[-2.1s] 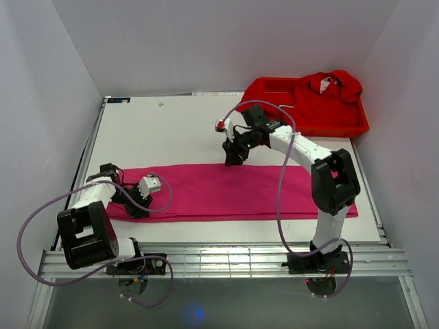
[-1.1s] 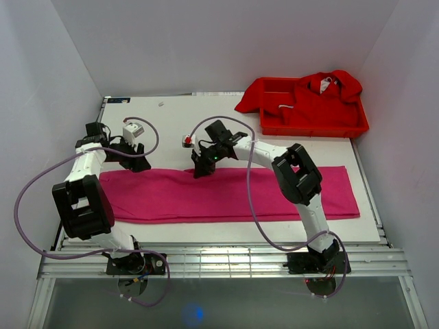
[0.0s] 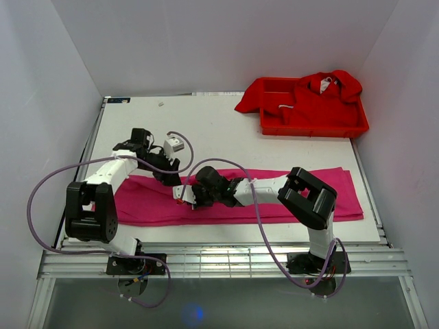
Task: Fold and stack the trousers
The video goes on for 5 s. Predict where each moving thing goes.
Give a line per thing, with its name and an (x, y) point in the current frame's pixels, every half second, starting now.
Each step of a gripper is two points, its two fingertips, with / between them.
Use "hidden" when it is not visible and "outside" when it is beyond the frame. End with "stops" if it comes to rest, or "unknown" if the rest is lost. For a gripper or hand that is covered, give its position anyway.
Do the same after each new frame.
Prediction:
robot's left gripper: (175, 176)/(182, 184) (183, 183)/(187, 188) (184, 184)/(185, 185) (185, 179)/(186, 180) (182, 161)/(183, 162) (180, 152)/(185, 155) (153, 141)/(163, 146) (155, 198)/(162, 203) stops
robot's right gripper: (194, 200)/(194, 200) (194, 200)/(194, 200) (203, 203)/(203, 192) (203, 214)/(203, 207) (201, 214)/(201, 209) (201, 215)/(200, 210) (214, 190)/(217, 178) (266, 172)/(270, 166) (281, 182)/(285, 174) (338, 166)/(347, 163) (343, 180)/(352, 180)

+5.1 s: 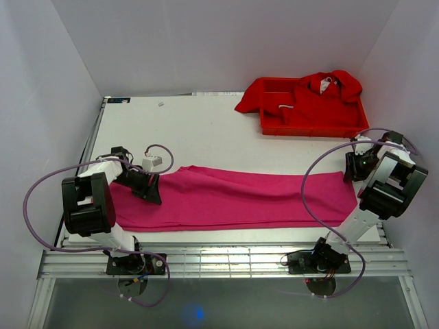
robot's left gripper: (153, 200)/(161, 203) (153, 200)/(161, 203) (153, 200)/(161, 203) (153, 200)/(161, 203) (154, 199)/(162, 202) (162, 179)/(169, 185) (215, 197)/(217, 207) (229, 209)/(229, 219) (232, 216)/(232, 223) (233, 221)/(233, 221) (231, 226)/(231, 228)
robot's right gripper: (344, 181)/(353, 180) (342, 180)/(348, 180) (344, 183)/(344, 183) (351, 185)/(351, 185) (349, 189)/(354, 189) (322, 168)/(327, 167) (302, 184)/(303, 183) stops

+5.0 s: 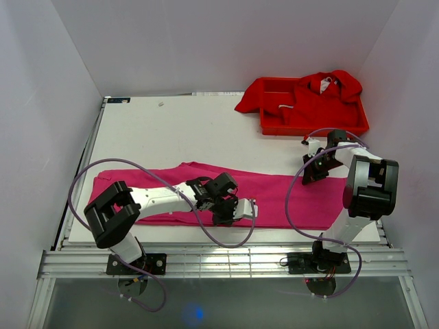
robot's left gripper: (231, 226)/(231, 226) (226, 197)/(228, 209) (179, 205)/(181, 213) (174, 210)/(176, 218) (173, 215)/(174, 218) (171, 219)/(171, 219) (155, 190)/(163, 200) (117, 184)/(127, 184) (119, 177)/(129, 179) (186, 163)/(190, 166) (192, 165)/(195, 165)
robot's right gripper: (303, 183)/(303, 183) (304, 183)/(304, 183) (274, 175)/(277, 173) (253, 187)/(255, 185) (253, 186)/(255, 185) (253, 186)/(255, 185) (254, 186)/(255, 185) (254, 184)/(255, 183) (254, 184)/(255, 183) (252, 179)/(254, 178) (257, 186)/(259, 185)

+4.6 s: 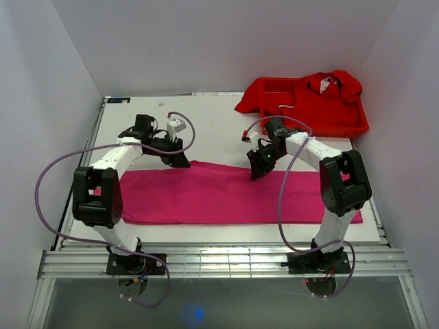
pink trousers: (225, 196) (224, 191) (218, 182) (215, 181) (218, 181) (224, 181) (223, 180) (213, 179) (205, 178) (199, 178) (194, 178)
robot's left gripper: (187, 163)/(190, 166) (192, 165)/(195, 165) (179, 157)/(187, 158) (168, 155)/(179, 158) (159, 156)/(174, 160) (116, 164)/(134, 163) (125, 188)/(136, 188) (126, 189)/(136, 189) (125, 191)/(139, 190) stops
robot's right gripper: (252, 179)/(254, 178) (257, 186)/(259, 185) (297, 156)/(310, 153) (343, 195)/(355, 198) (344, 204)/(347, 205) (352, 203)/(352, 203) (323, 171)/(324, 171) (261, 169)/(261, 169) (234, 177)/(234, 177) (221, 170)/(221, 170) (207, 175)/(208, 175)

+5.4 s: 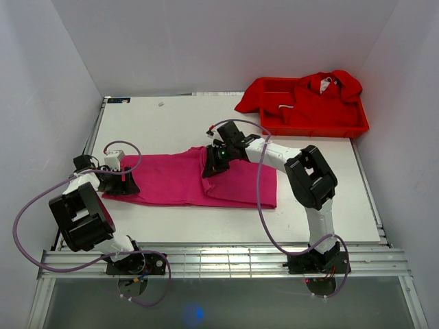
robot's left gripper: (125, 191)/(139, 191) (126, 191)/(139, 191) (126, 191)/(140, 191) (126, 190)/(141, 191) (151, 160)/(163, 167) (198, 173)/(203, 175) (205, 194)/(208, 191) (208, 172)/(212, 173) (210, 162)/(215, 162) (175, 126)/(190, 132) (114, 147)/(129, 141)
robot's right gripper: (203, 177)/(203, 177) (200, 181)/(200, 181) (196, 183)/(197, 183) (190, 183)/(195, 184) (214, 154)/(221, 151) (252, 176)/(256, 176) (252, 201)/(255, 204) (249, 156)/(252, 156) (247, 154)/(251, 154) (271, 113)/(289, 102) (275, 176)/(292, 171)

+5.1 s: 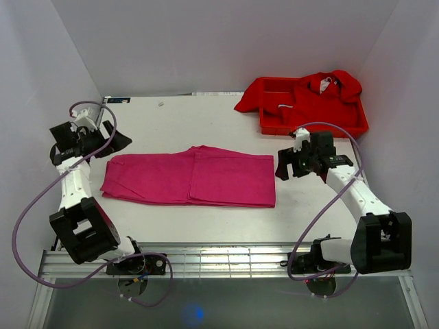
pink trousers: (191, 178) (191, 178) (191, 178) (194, 179) (217, 176) (232, 174) (223, 175) (218, 175) (213, 176) (208, 176) (206, 175)
robot's left gripper: (116, 145)/(131, 140) (102, 170)/(113, 162) (102, 169)/(113, 162) (100, 173)/(112, 167) (110, 180)/(122, 176) (141, 181)/(148, 176) (149, 185)/(154, 179) (156, 183)/(156, 183) (162, 184)/(162, 184) (164, 185)/(164, 185) (166, 186)/(166, 186)
robot's right gripper: (276, 173)/(293, 168) (267, 186)/(280, 187) (269, 183)/(274, 185) (275, 186)/(275, 186) (309, 165)/(309, 165) (295, 159)/(295, 159) (260, 158)/(260, 158) (233, 159)/(233, 159) (202, 165)/(202, 165) (182, 175)/(182, 175) (176, 178)/(176, 178)

